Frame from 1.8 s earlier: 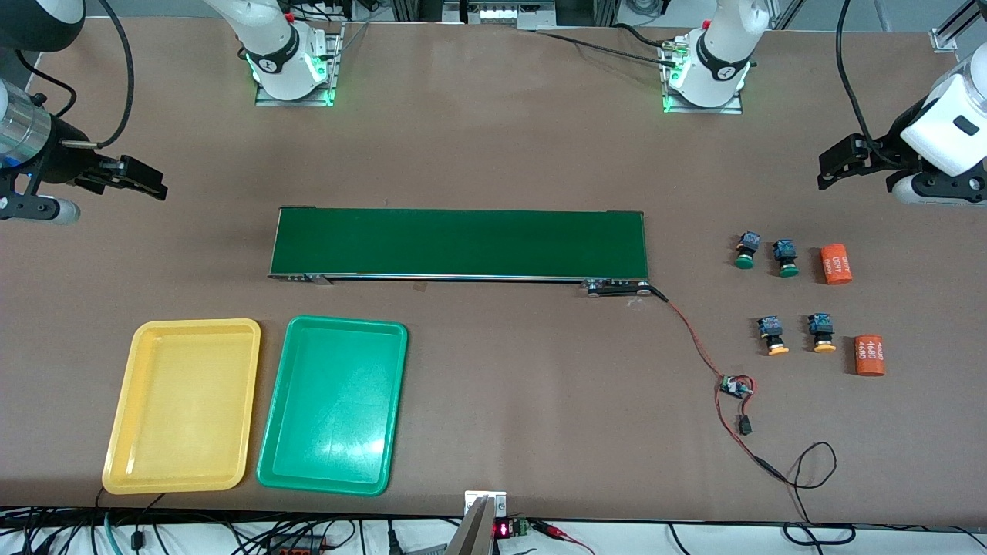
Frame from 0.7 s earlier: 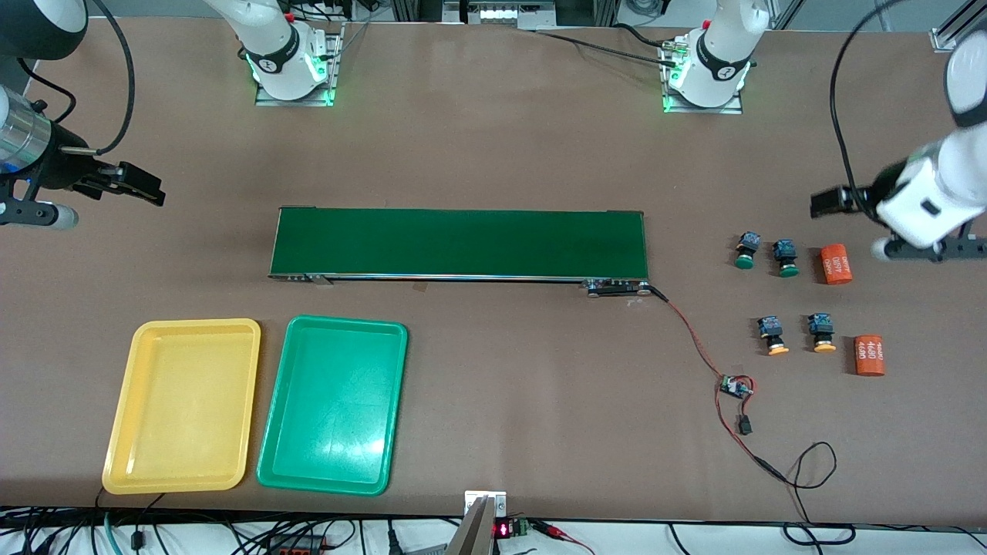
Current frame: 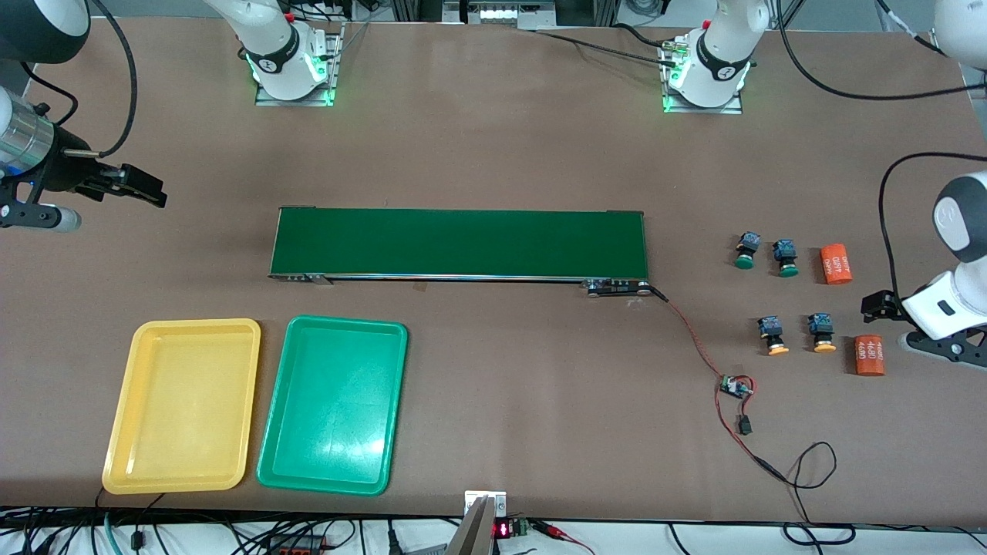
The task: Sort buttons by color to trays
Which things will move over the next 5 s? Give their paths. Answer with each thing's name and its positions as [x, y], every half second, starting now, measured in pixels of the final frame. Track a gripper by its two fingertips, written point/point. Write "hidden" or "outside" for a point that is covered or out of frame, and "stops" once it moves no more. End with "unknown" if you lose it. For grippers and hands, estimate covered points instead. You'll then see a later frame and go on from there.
orange cylinder: [870, 355] [870, 355] [870, 355] [870, 355] [867, 358] [847, 354] [743, 320] hidden hidden hidden [576, 234]
robot's left gripper: [866, 318]/[922, 332] [846, 334]/[889, 347] [844, 341]/[887, 357] [852, 345]/[892, 356] [856, 355]/[877, 361] [846, 355]/[868, 367] [741, 304]/[754, 325] [629, 255]/[632, 278] [590, 227]/[590, 250] [594, 215]/[594, 258] [615, 211]/[626, 258]

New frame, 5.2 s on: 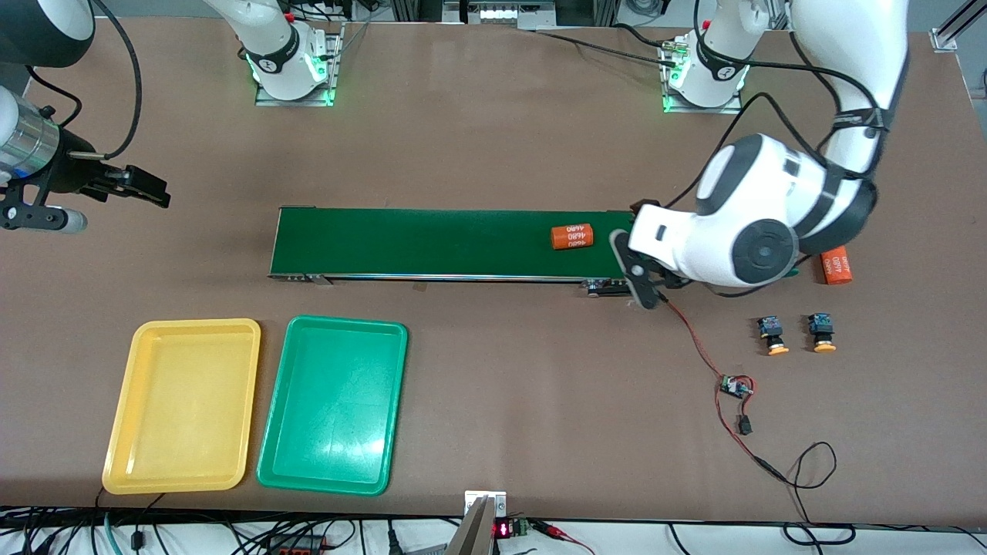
orange cylinder: [572, 236] [563, 237] [554, 237] [545, 237] [536, 237] [528, 237] [519, 237] [511, 237] [503, 237] [495, 237] [487, 237]
yellow push button: [773, 335] [773, 335] [773, 335] [769, 332] [762, 328] [755, 324] [700, 300] [615, 263] [568, 242] [567, 244] [560, 244]
robot's left gripper: [633, 221]/[653, 265] [754, 276]/[799, 304] [765, 329]/[814, 334] [765, 344]/[808, 345] [748, 330]/[780, 331] [761, 331]/[779, 331] [662, 282]/[681, 285] [592, 245]/[611, 246] [567, 239]/[591, 240] [638, 282]/[684, 276] [746, 329]/[794, 327]

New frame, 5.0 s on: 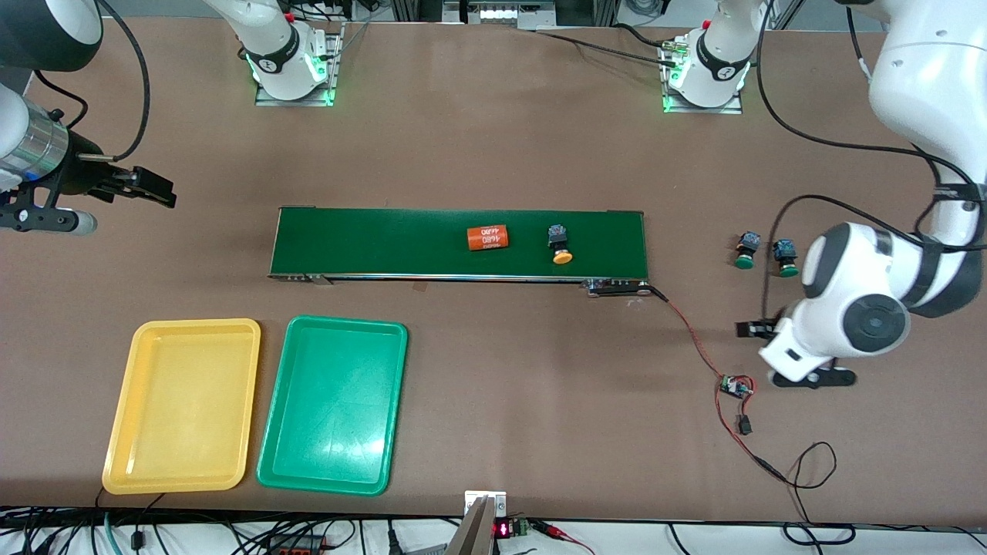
orange cylinder: [487, 237] [479, 237] [470, 237] [461, 237] [452, 237] [444, 237] [435, 237] [426, 237] [417, 236] [408, 236] [401, 236]
yellow push button: [560, 244] [551, 244] [542, 244] [533, 244] [525, 244] [516, 244] [507, 244] [499, 244] [489, 244] [481, 244] [474, 244]
yellow push button: hidden [822, 331] [821, 331] [812, 328] [735, 295] [641, 258] [574, 242] [569, 243] [563, 242] [555, 242] [546, 242]
robot's left gripper: [746, 330]/[794, 328] [806, 342]/[853, 347] [801, 331]/[841, 336] [801, 325]/[820, 327] [724, 290]/[743, 293] [627, 256]/[646, 256] [570, 237]/[593, 235] [612, 277]/[654, 266] [692, 301]/[736, 292] [757, 297]/[802, 296] [793, 282]/[835, 286]
robot's right gripper: [115, 197]/[171, 202] [134, 198]/[191, 200] [170, 212]/[224, 211] [253, 220]/[303, 221] [337, 220]/[385, 222] [335, 226]/[383, 228] [334, 228]/[382, 230] [350, 222]/[396, 226] [399, 212]/[443, 217] [432, 214]/[475, 216] [439, 224]/[481, 226]

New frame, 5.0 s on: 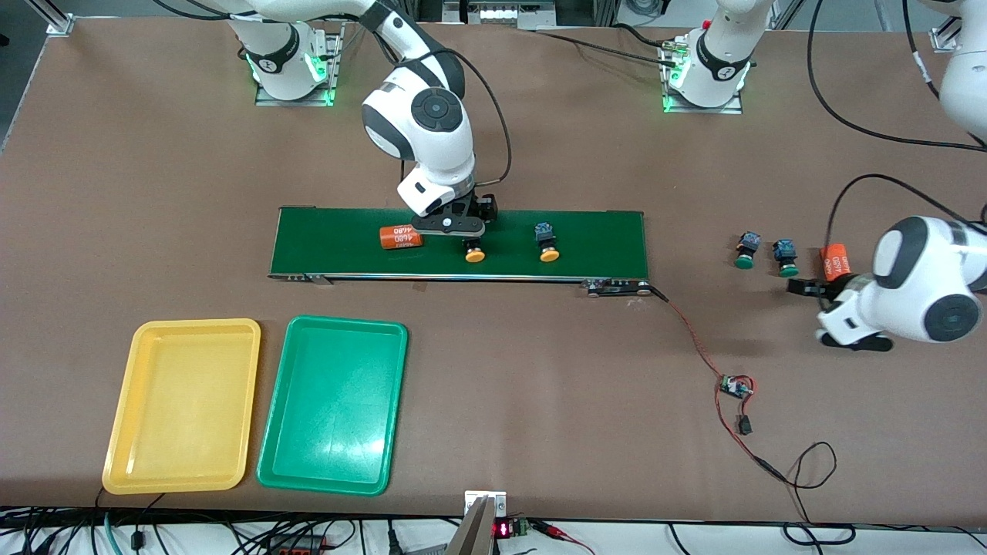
orange cylinder: [401, 236] [392, 236] [382, 236] [374, 235] [365, 235] [356, 236] [347, 236] [336, 235] [327, 234] [319, 234] hidden
orange cylinder: [836, 264] [836, 264] [833, 264] [825, 272] hidden hidden [599, 244] [585, 236] [574, 233] [568, 236] [559, 239]
yellow push button: [473, 244] [465, 244] [454, 248] hidden [196, 324] [185, 349] [175, 376] stops
yellow push button: [546, 242] [539, 242] [528, 242] [519, 242] [510, 242] [501, 242] [492, 242] [482, 241] [473, 240] [463, 240] [454, 240]
robot's left gripper: [793, 282]/[836, 286] [836, 270]/[878, 274] [819, 261]/[845, 264] [824, 270]/[847, 275] [721, 257]/[738, 272] [622, 235]/[633, 255] [603, 226]/[613, 255] [654, 239]/[677, 277] [741, 266]/[778, 291] [747, 250]/[785, 268] [726, 237]/[756, 252]
robot's right gripper: [439, 224]/[481, 226] [441, 232]/[481, 233] [444, 245]/[462, 246] [378, 271]/[398, 273] [228, 310]/[250, 310] [153, 354]/[175, 352] [162, 376]/[182, 374] [143, 381]/[188, 375] [170, 354]/[218, 346] [240, 305]/[289, 301] [336, 255]/[384, 254]

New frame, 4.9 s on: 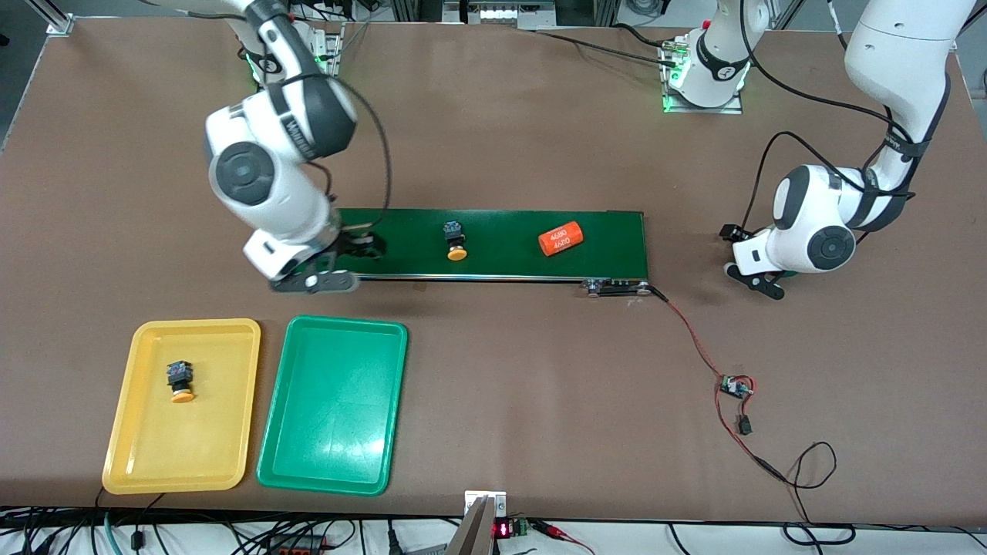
orange cylinder: hidden [300, 234] [291, 234] [282, 234] [271, 235] [247, 253] [236, 264] stops
orange cylinder: [560, 239] [551, 239] [543, 239] [534, 239] [525, 239] [516, 239] [506, 239] [496, 239] [489, 239] [479, 239] [473, 239]
yellow push button: [455, 240] [447, 240] [438, 240] [429, 239] [418, 241] hidden hidden hidden [200, 367] stops
green push button: [746, 250] [744, 250] [718, 249] [643, 240] [615, 240] [594, 240] [584, 240] [575, 240] [567, 240] [558, 240] [550, 240]
robot's left gripper: [726, 237]/[759, 254] [737, 243]/[752, 251] [709, 247]/[727, 252] [633, 233]/[651, 236] [590, 233]/[612, 235] [622, 247]/[664, 246] [735, 263]/[779, 257] [783, 256]/[825, 256] [779, 255]/[817, 257] [777, 256]/[815, 258] [770, 253]/[807, 255]
robot's right gripper: [323, 262]/[371, 260] [380, 231]/[427, 231] [396, 236]/[440, 236] [400, 241]/[442, 240] [406, 244]/[430, 244] [377, 260]/[392, 260] [286, 292]/[303, 293] [213, 327]/[231, 326] [193, 373]/[209, 371] [191, 379]/[208, 377] [185, 378]/[225, 372]

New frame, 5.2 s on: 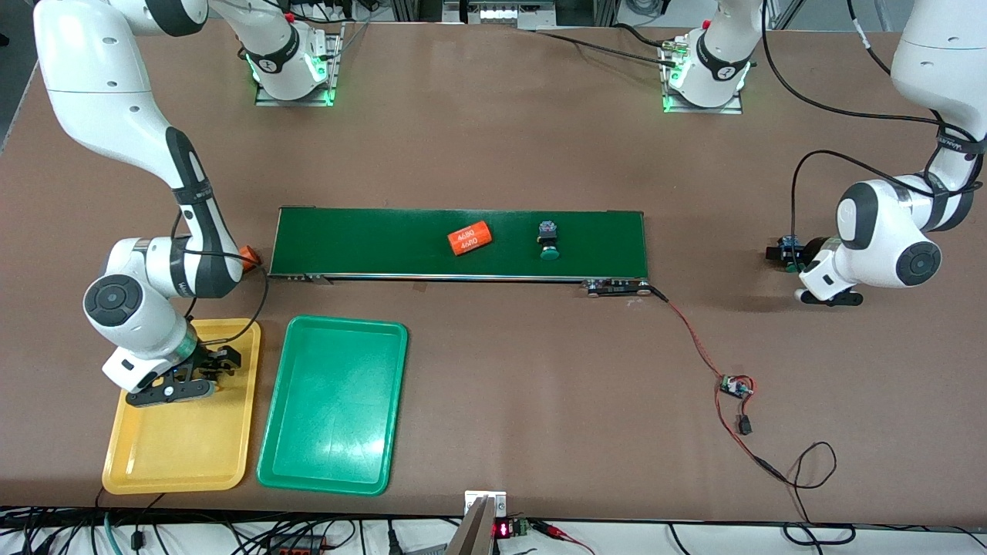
orange cylinder: [470, 239] [462, 239] [453, 239] [445, 239] [437, 239] [427, 239] [418, 239] [410, 239] [401, 239] [392, 239] [386, 239]
green push button: [547, 240] [540, 240] [532, 240] [524, 240] [516, 240] [506, 240] [497, 240] [489, 239] [480, 239] [471, 239] [464, 239]
green push button: [787, 254] [783, 251] [765, 248] [688, 248] [628, 248] [611, 246] [597, 245] [589, 245] [580, 245] [571, 245] [564, 245]
robot's left gripper: [768, 253]/[802, 254] [771, 250]/[787, 251] [762, 246]/[778, 248] [671, 248]/[688, 250] [613, 246]/[630, 247] [592, 245]/[623, 245] [654, 263]/[700, 262] [759, 227]/[815, 231] [821, 238]/[882, 237] [818, 226]/[880, 226] [816, 225]/[878, 224]
robot's right gripper: [182, 378]/[229, 372] [184, 357]/[233, 351] [223, 289]/[271, 288] [316, 231]/[364, 234] [359, 226]/[404, 227] [363, 224]/[407, 225] [378, 218]/[421, 217] [397, 204]/[440, 204] [411, 203]/[455, 207] [422, 210]/[465, 216] [426, 216]/[467, 221]

